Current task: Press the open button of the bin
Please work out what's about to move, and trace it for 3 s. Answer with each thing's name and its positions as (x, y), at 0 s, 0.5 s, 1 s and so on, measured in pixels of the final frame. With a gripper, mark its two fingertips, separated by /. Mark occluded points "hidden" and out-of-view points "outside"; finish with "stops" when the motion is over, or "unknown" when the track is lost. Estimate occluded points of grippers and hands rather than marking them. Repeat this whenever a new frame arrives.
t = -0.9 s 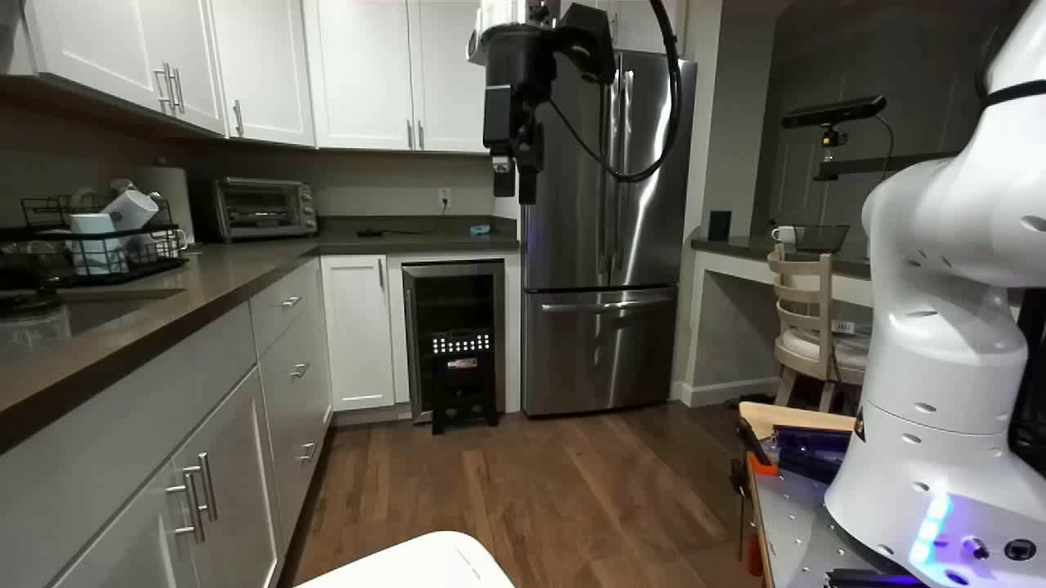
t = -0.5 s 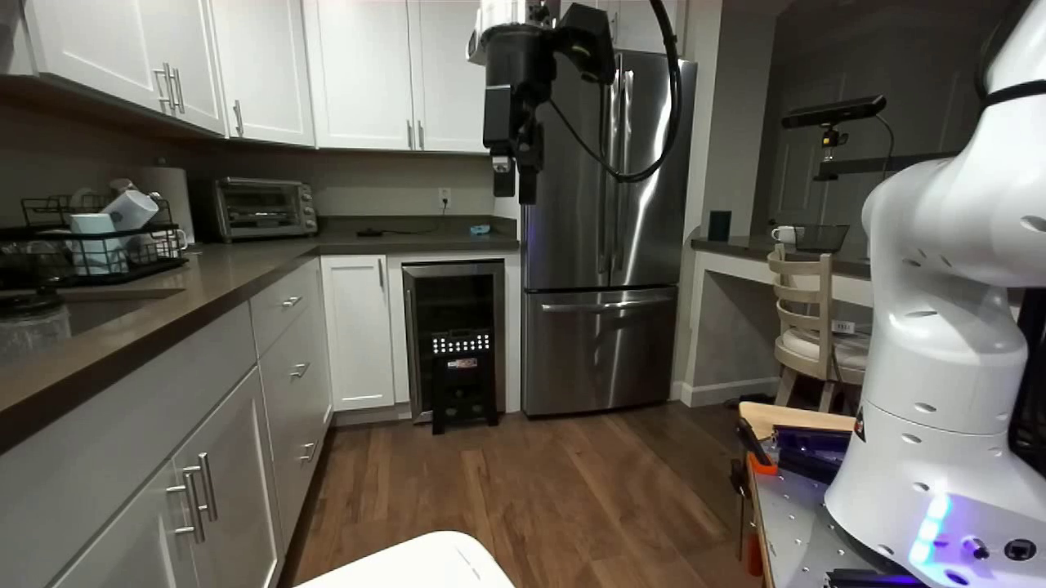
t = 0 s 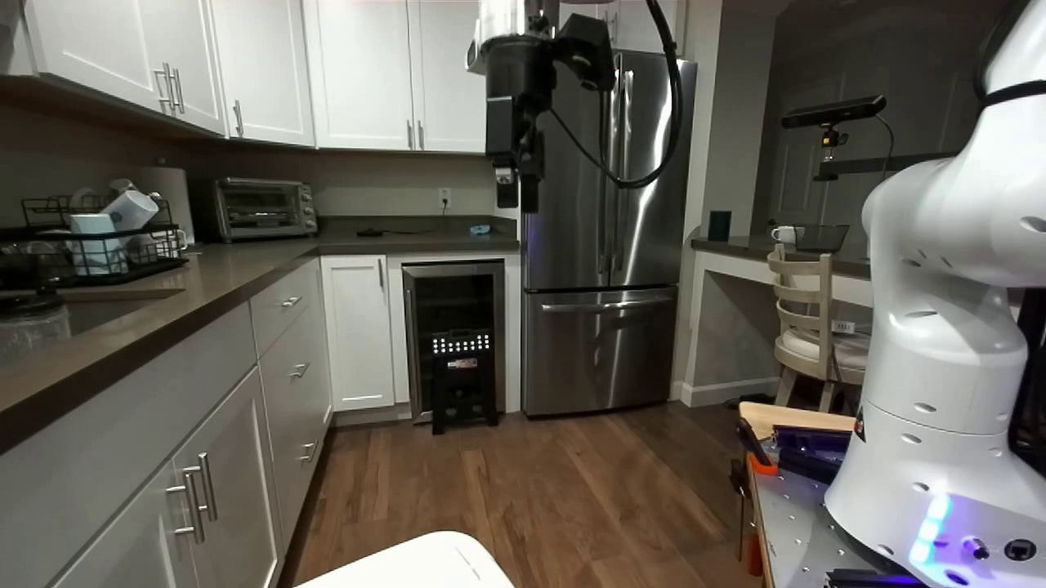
white bin lid: (415, 573) (415, 573) (415, 573) (415, 573) (415, 573) (337, 555) (235, 532)
black robot gripper: (507, 207)/(529, 212) (495, 321)/(515, 321) (491, 439)/(505, 423) (489, 531)/(495, 502) (489, 567)/(492, 542) (499, 581)/(499, 555) (505, 585)/(505, 559)

